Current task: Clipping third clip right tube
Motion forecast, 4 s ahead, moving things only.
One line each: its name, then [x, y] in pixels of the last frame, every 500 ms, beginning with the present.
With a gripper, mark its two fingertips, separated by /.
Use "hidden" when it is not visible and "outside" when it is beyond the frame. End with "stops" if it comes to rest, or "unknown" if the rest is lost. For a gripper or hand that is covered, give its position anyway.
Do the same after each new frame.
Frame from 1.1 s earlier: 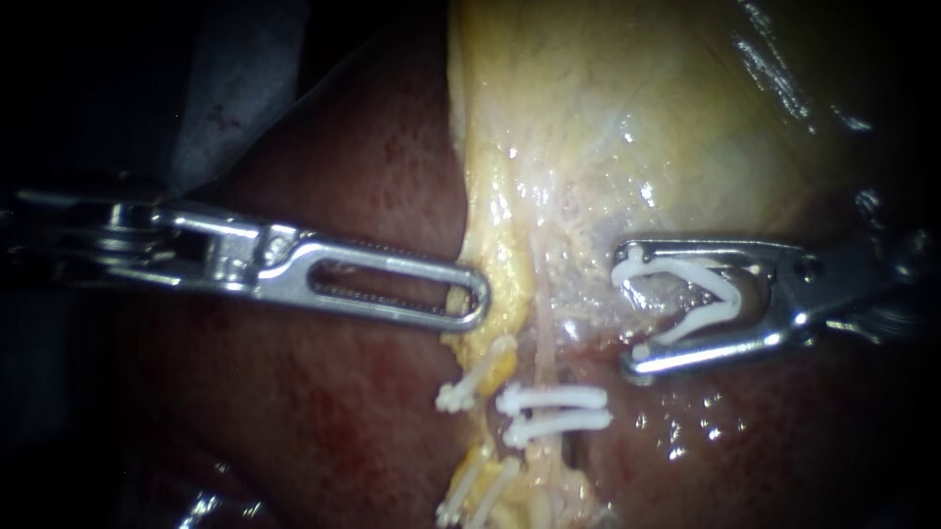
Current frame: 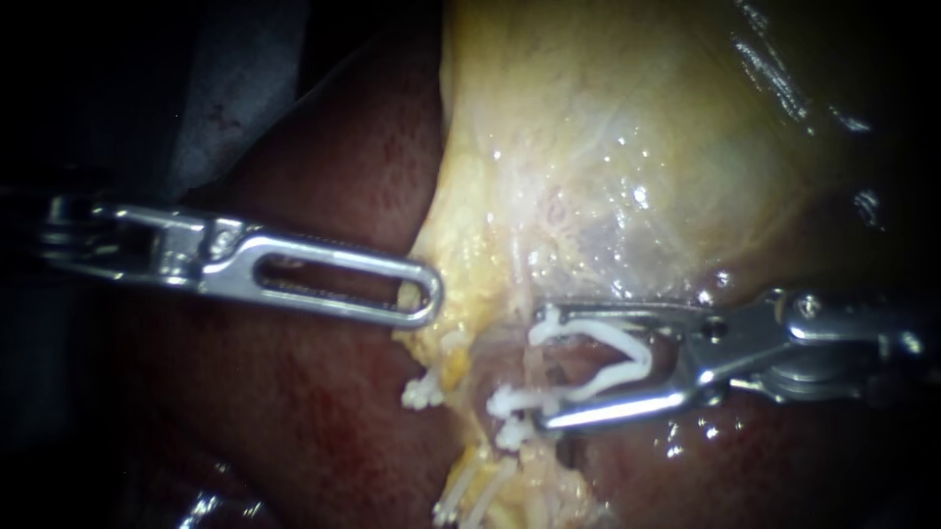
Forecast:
white surgical clip: [591, 359] [573, 360] [554, 362] [528, 367] [501, 380] [484, 386] [475, 377] [474, 361] [479, 356]
yellow gallbladder tissue: [635, 157] [627, 157] [618, 157] [611, 158] [607, 161] [606, 163] [606, 160] [610, 153] [613, 150]
left gripper: [440, 295]/[434, 303] [421, 296]/[415, 303] [402, 297]/[396, 304] [392, 295]/[386, 302] [387, 290]/[381, 297] [384, 284]/[378, 291] [381, 278]/[376, 286] [376, 271]/[370, 279] [373, 266]/[368, 273]
right gripper: [534, 313]/[540, 420] [517, 314]/[519, 418] [501, 314]/[499, 417] [476, 320]/[472, 420] [449, 336]/[444, 433] [433, 343]/[427, 438] [422, 334]/[419, 428] [418, 319]/[421, 410] [421, 316]/[428, 401]

